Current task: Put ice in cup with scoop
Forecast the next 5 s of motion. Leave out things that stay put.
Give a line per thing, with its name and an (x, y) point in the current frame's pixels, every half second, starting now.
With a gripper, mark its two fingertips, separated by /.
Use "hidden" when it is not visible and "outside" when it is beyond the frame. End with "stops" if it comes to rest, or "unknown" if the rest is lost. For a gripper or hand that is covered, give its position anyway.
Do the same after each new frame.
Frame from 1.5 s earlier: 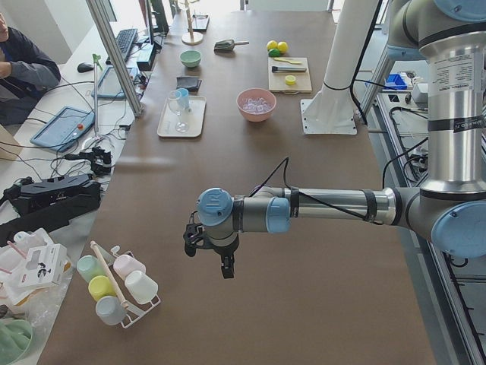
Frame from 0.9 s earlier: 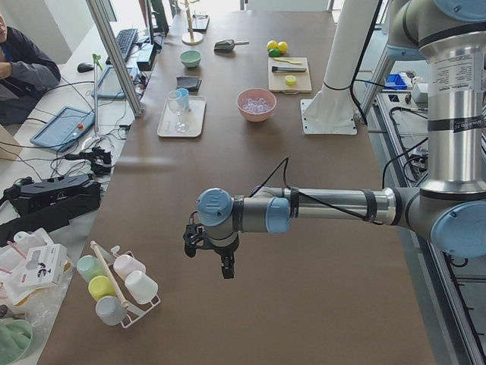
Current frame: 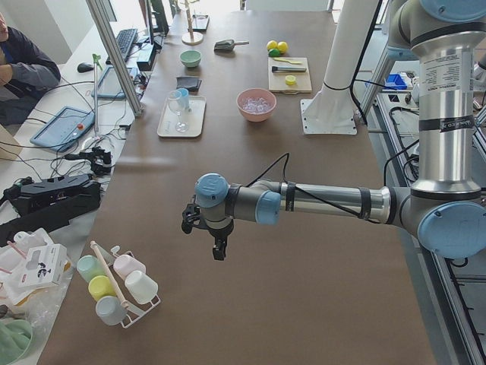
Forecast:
metal scoop: (229, 46) (229, 46) (229, 46) (229, 46) (229, 46) (229, 46) (229, 41) (229, 37) (228, 31) (226, 24) (226, 25)
robot's left gripper: (222, 255)/(227, 230) (219, 215)/(228, 194) (221, 172)/(235, 157) (235, 145)/(252, 137) (250, 132)/(267, 127) (242, 128)/(260, 126) (241, 125)/(258, 127) (241, 126)/(258, 128) (244, 124)/(261, 126) stops
robot's right gripper: (245, 6)/(244, 0) (242, 20)/(243, 14) (242, 32)/(242, 25) (241, 38)/(240, 31) (242, 43)/(242, 36) (244, 47)/(244, 39) (245, 47)/(245, 43) (246, 44)/(246, 42) (247, 31)/(247, 29) (245, 23)/(244, 22) (245, 27)/(242, 25)

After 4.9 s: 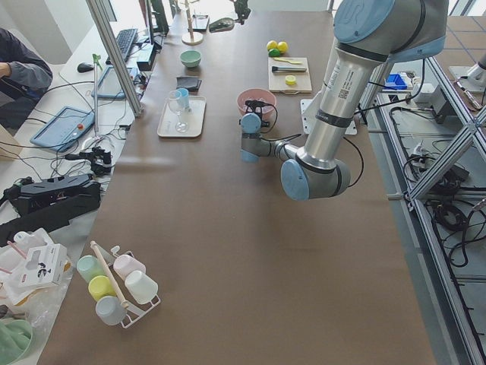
metal scoop: (225, 24) (236, 34) (248, 44) (256, 53) (255, 60) (255, 67) (256, 72) (257, 77) (258, 80) (256, 84) (253, 89)
robot's right gripper: (244, 26)/(242, 24) (250, 33)/(247, 32) (260, 36)/(256, 35) (263, 34)/(259, 33) (261, 41)/(257, 41) (259, 48)/(255, 48) (262, 53)/(258, 53) (262, 53)/(258, 54) (263, 55)/(259, 55) (262, 59)/(258, 59) (260, 66)/(256, 66)

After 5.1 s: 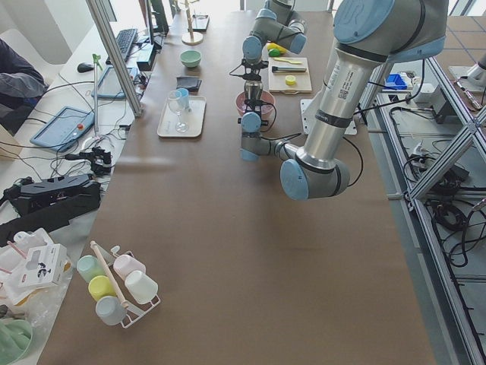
metal scoop: (253, 90) (253, 91) (252, 92) (252, 93) (252, 93) (252, 93) (253, 92) (254, 89) (251, 83) (249, 76) (239, 69)
clear ice cube: hidden hidden hidden hidden hidden (235, 101) (224, 112) (207, 128) stops
clear ice cube: hidden hidden hidden hidden hidden (279, 109) (282, 115) (286, 123) stops
robot's right gripper: (259, 67)/(256, 66) (259, 75)/(255, 75) (260, 78)/(256, 77) (260, 79)/(257, 78) (261, 82)/(257, 81) (261, 84)/(257, 83) (262, 82)/(258, 81) (263, 80)/(259, 78) (265, 77)/(261, 76) (265, 69)/(261, 68) (252, 52)/(248, 51)

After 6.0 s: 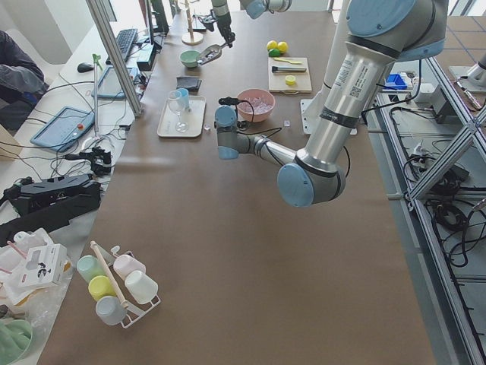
metal scoop: (211, 53) (205, 59) (199, 64) (194, 68) (194, 71) (194, 72) (194, 72) (195, 72) (195, 70) (199, 59) (203, 49)
robot's left gripper: (223, 127)/(240, 127) (217, 131)/(235, 131) (215, 135)/(233, 134) (208, 141)/(227, 138) (208, 146)/(227, 140) (205, 157)/(224, 149) (191, 182)/(209, 171) (196, 221)/(211, 203) (213, 256)/(223, 232) (221, 275)/(227, 247) (226, 282)/(229, 253)
robot's right gripper: (232, 46)/(230, 44) (223, 51)/(221, 49) (217, 56)/(216, 54) (217, 58)/(215, 56) (217, 59)/(215, 57) (215, 61)/(213, 59) (215, 62)/(213, 59) (216, 57)/(214, 55) (217, 55)/(214, 53) (217, 50)/(215, 48) (224, 39)/(222, 36)

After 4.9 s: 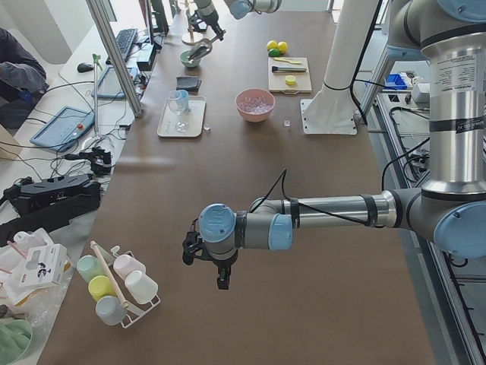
metal scoop: (202, 49) (213, 41) (223, 33) (227, 38) (229, 44) (234, 50) stops
robot's right gripper: (222, 40)/(220, 37) (237, 28)/(235, 26) (243, 28)/(242, 25) (244, 37)/(244, 34) (248, 45)/(248, 43) (252, 50)/(252, 47) (251, 53)/(251, 50) (246, 51)/(247, 42) (236, 23)/(239, 16) outside outside

